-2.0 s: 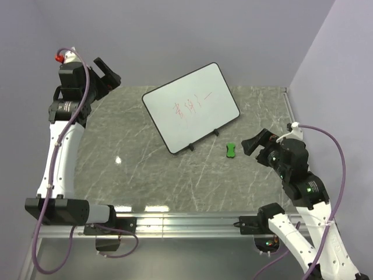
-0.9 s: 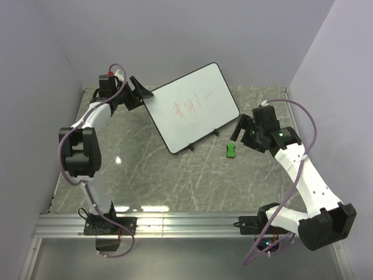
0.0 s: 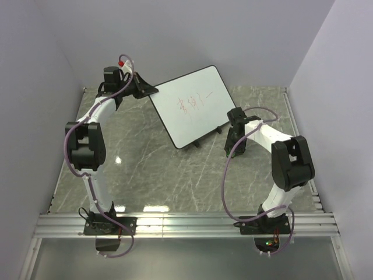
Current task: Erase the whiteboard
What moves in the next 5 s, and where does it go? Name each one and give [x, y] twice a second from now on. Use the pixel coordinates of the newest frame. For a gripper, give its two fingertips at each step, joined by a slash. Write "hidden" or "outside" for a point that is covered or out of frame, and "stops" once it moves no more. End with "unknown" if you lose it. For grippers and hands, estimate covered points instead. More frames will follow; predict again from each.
green eraser: [231, 150] [230, 142] [230, 142] [231, 142] [230, 140] [207, 99] [176, 103] [190, 114] [195, 125] [184, 116] [189, 114]
robot's left gripper: [157, 91]/[157, 91] [156, 93]/[156, 93] [156, 93]/[156, 93] [156, 94]/[156, 94] [156, 94]/[157, 94] [158, 96]/[158, 95] [162, 99]/[162, 99] [162, 101]/[162, 101] stops
robot's right gripper: [228, 153]/[235, 155] [226, 144]/[235, 146] [223, 137]/[237, 140] [225, 141]/[237, 142] [232, 143]/[232, 143] [206, 93]/[207, 94] [174, 102]/[176, 102] [189, 114]/[192, 115] [198, 130]/[200, 130] [175, 110]/[178, 111] [191, 127]/[193, 127]

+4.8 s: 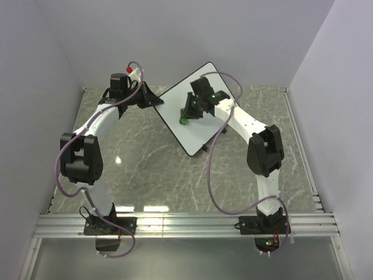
green eraser: [185, 117] [198, 108] [208, 101] [201, 102] [176, 108] [201, 110] [202, 104] [193, 95] [201, 97] [205, 90] [209, 86]
robot's left gripper: [163, 102]/[163, 102] [164, 102]/[164, 102] [165, 104]/[166, 104] [166, 107]/[166, 107] [165, 109]/[165, 109] [164, 115]/[164, 115] [164, 117]/[164, 117] [164, 120]/[164, 120] [165, 121]/[165, 121] [167, 121]/[167, 121] [169, 123]/[169, 123]
robot's right gripper: [183, 117]/[186, 118] [193, 127]/[196, 128] [205, 100]/[208, 102] [200, 100]/[203, 101] [172, 109]/[175, 110] [198, 108]/[201, 109] [206, 111]/[208, 112] [187, 90]/[189, 92] [199, 99]/[201, 101] [202, 94]/[204, 97] [207, 81]/[208, 83]

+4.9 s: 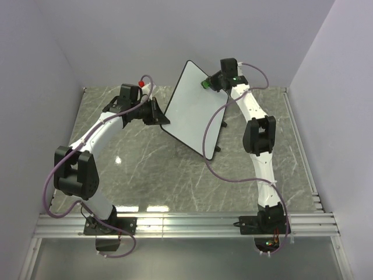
green eraser: [207, 83] [228, 107] [241, 133] [240, 156] [236, 156] [233, 156] stops
robot's left gripper: [169, 123]/[169, 123] [170, 122]/[170, 122] [174, 119]/[174, 119] [163, 118]/[170, 118] [156, 111]/[165, 110] [153, 107]/[164, 106] [141, 103]/[155, 100] [118, 109]/[134, 103] [107, 109]/[124, 102] [104, 112]/[120, 104] [111, 106]/[128, 98]
robot's right gripper: [206, 82]/[208, 84] [215, 94]/[216, 96] [243, 135]/[245, 138] [239, 157]/[242, 159] [233, 154]/[246, 162] [236, 150]/[250, 158] [238, 143]/[252, 152] [252, 118]/[268, 125] [259, 131]/[275, 135] [254, 136]/[270, 140] [256, 137]/[272, 141]

